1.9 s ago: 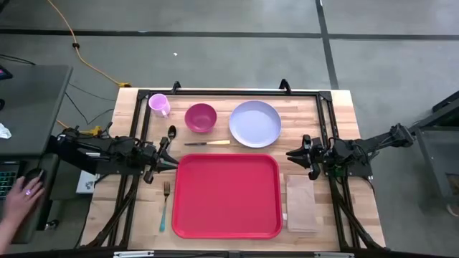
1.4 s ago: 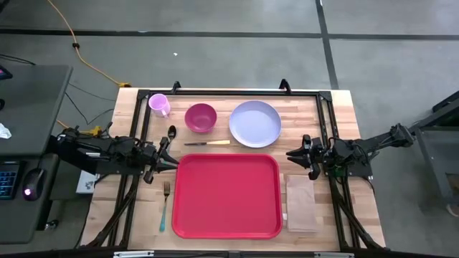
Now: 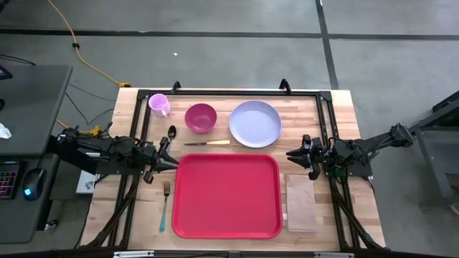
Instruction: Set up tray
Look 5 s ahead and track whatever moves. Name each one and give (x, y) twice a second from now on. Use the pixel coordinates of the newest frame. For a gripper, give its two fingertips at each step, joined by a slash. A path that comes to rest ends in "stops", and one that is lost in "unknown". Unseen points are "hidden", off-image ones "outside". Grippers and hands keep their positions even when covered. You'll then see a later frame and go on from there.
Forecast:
robot's left gripper: (179, 164)/(177, 169) (179, 164)/(177, 169) (173, 151)/(171, 156) (158, 129)/(156, 133) (159, 109)/(159, 112) (163, 94)/(167, 97) (166, 83)/(171, 85) (153, 85)/(158, 86) (149, 89)/(154, 90) (155, 90)/(159, 91) (158, 96)/(167, 97)
robot's right gripper: (287, 158)/(287, 155) (287, 156)/(287, 153) (288, 150)/(288, 147) (289, 146)/(289, 143) (289, 144)/(289, 141) stops

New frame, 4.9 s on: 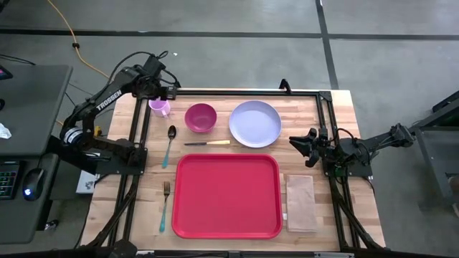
light pink mug: (160, 105) (160, 105) (160, 105) (160, 105) (160, 104) (159, 105) (158, 105) (157, 113) (160, 126) (170, 142) (179, 157)
robot's left gripper: (158, 97)/(166, 98) (161, 100)/(174, 101) (162, 101)/(175, 103) (164, 101)/(171, 102) (167, 102)/(167, 102) (167, 102)/(167, 102) (165, 102)/(166, 102) (162, 108)/(162, 108) (168, 126)/(168, 126) (179, 144)/(179, 144) (187, 158)/(187, 158)

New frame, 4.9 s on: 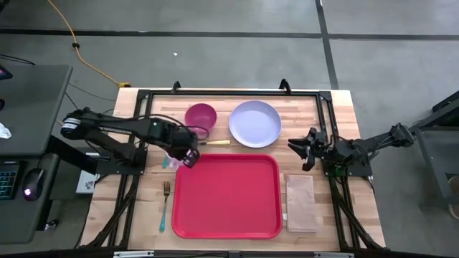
light pink mug: (177, 156) (185, 163) (188, 166) stops
robot's left gripper: (186, 155)/(186, 155) (193, 162)/(193, 162) (197, 165)/(197, 165) (198, 167)/(198, 167) (197, 167)/(197, 167) (198, 169)/(198, 169) (198, 169)/(198, 169) (196, 169)/(198, 171) (196, 170)/(198, 172) stops

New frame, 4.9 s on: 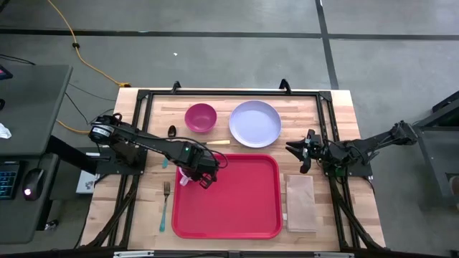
robot's left gripper: (195, 174)/(197, 175) (195, 173)/(197, 175) (195, 168)/(197, 169) (198, 157)/(201, 159) (200, 137)/(202, 139) (197, 122)/(199, 124) (193, 107)/(196, 109) (194, 94)/(196, 96) (196, 87)/(199, 88) (206, 87)/(208, 88) (213, 87)/(215, 87)
robot's right gripper: (285, 148)/(286, 144) (285, 149)/(285, 146) (285, 149)/(285, 146) (285, 149)/(285, 146) (285, 149)/(285, 146) (285, 149)/(285, 146) (286, 145)/(287, 142) (287, 140)/(289, 137) (289, 135)/(291, 133) stops

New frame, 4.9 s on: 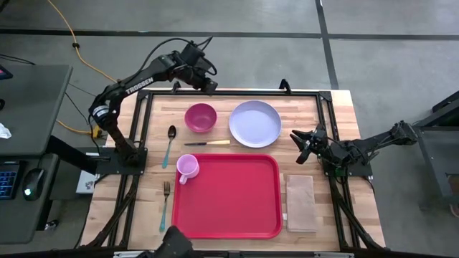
robot's left gripper: (212, 87)/(213, 89) (215, 89)/(217, 90) (220, 96)/(221, 97) (207, 111)/(209, 112) (200, 123)/(201, 125) (199, 129)/(200, 131) (198, 134)/(198, 136) (196, 145)/(196, 147) (196, 150)/(196, 152) (194, 148)/(194, 150) (185, 147)/(184, 149)
robot's right gripper: (290, 135)/(291, 132) (291, 132)/(293, 129) (292, 131)/(294, 128) (291, 131)/(293, 129) (289, 129)/(291, 127) (288, 129)/(290, 126) (289, 126)/(291, 124) (289, 125)/(290, 123) (290, 123)/(292, 121) (283, 125)/(286, 122) (282, 124)/(284, 122)

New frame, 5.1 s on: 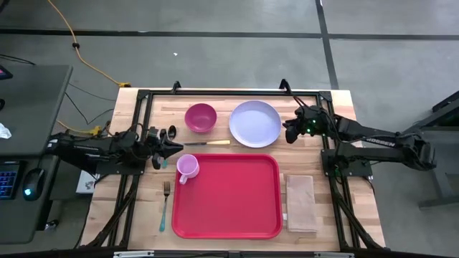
robot's left gripper: (183, 147)/(183, 149) (181, 147)/(181, 150) (181, 148)/(181, 150) (181, 148)/(181, 151) (181, 148)/(181, 150) (181, 148)/(181, 151) (181, 149)/(181, 151) (181, 150)/(181, 152) (181, 151)/(181, 153) (181, 152)/(180, 155) (180, 156)/(180, 158)
robot's right gripper: (282, 124)/(284, 122) (282, 119)/(286, 117) (275, 120)/(283, 116) (278, 121)/(286, 118) (276, 121)/(283, 118) (275, 123)/(282, 120) (277, 122)/(279, 121) (277, 119)/(277, 119) (282, 106)/(282, 106) (280, 101)/(280, 101) (279, 113)/(279, 113)

